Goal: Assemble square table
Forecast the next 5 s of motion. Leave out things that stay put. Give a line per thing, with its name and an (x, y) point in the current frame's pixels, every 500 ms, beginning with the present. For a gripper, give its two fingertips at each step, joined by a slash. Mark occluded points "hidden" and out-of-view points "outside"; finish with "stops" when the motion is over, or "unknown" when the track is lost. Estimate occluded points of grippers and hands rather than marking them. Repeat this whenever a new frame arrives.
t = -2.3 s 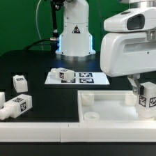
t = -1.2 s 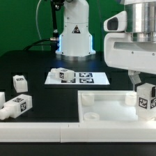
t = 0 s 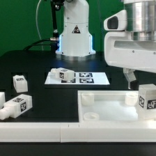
gripper: (139, 91)/outside (133, 92)/outside (137, 94)/outside (142, 93)/(155, 96) (144, 93)/(150, 98) (137, 91)/outside (135, 93)/outside (143, 93)/outside (144, 92)/outside (145, 91)/(155, 95) (149, 91)/(153, 96)

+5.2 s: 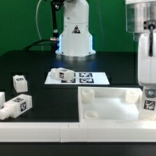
gripper: (151, 91)/(152, 96) (152, 89)/(152, 97) (153, 75)/outside (153, 75)/outside (143, 70)/(155, 79) (138, 71)/(155, 79) (122, 74)/(147, 81) (113, 79)/(142, 82) (94, 79)/(120, 78) (90, 81)/(113, 78) (77, 72)/(96, 69)

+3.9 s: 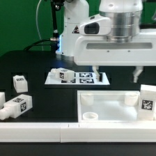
white table leg: (63, 74) (63, 74) (63, 74) (63, 74) (63, 74) (63, 74) (63, 74) (63, 74) (66, 73) (71, 70) (79, 65)
gripper: (100, 80)/(126, 80) (90, 81)/(114, 78) (79, 74)/(98, 70) (78, 73)/(98, 69) (67, 79)/(85, 76) (63, 74)/(82, 71) (62, 74)/(81, 72) (58, 72)/(76, 71) (60, 72)/(72, 71) (71, 69)/(79, 68) (70, 67)/(79, 66)

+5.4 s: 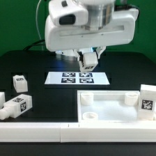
white table leg: (88, 62) (85, 63) (76, 63) (70, 64) (79, 67) (84, 75) (89, 84) (92, 92) (92, 99) (90, 101) (88, 101)
gripper: (82, 60)/(93, 58) (78, 60)/(90, 59) (69, 58)/(82, 58) (62, 55)/(76, 57) (74, 60)/(88, 61) (72, 67)/(87, 67) (80, 77)/(95, 77) (84, 85)/(99, 85) (83, 94)/(97, 93) (83, 94)/(97, 94) (75, 94)/(105, 92)

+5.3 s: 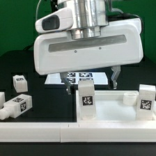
white table leg: (88, 101) (88, 101) (89, 101) (89, 100) (90, 100) (90, 100) (90, 100) (91, 101) stops
gripper: (75, 94)/(108, 90) (79, 93)/(107, 89) (83, 93)/(98, 93) (90, 92)/(98, 94) (89, 92)/(100, 95) (74, 93)/(104, 92) (78, 92)/(104, 89) (84, 91)/(99, 91) (86, 90)/(96, 93) (85, 90)/(94, 93) (78, 88)/(109, 90)

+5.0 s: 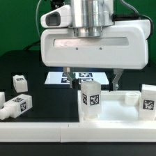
gripper: (78, 88)/(109, 90) (76, 90)/(109, 87) (86, 89)/(100, 89) (91, 88)/(101, 91) (97, 88)/(100, 92) (86, 89)/(112, 94) (77, 91)/(110, 91) (81, 92)/(102, 91) (84, 91)/(97, 93) (86, 90)/(90, 94) (86, 89)/(94, 95)

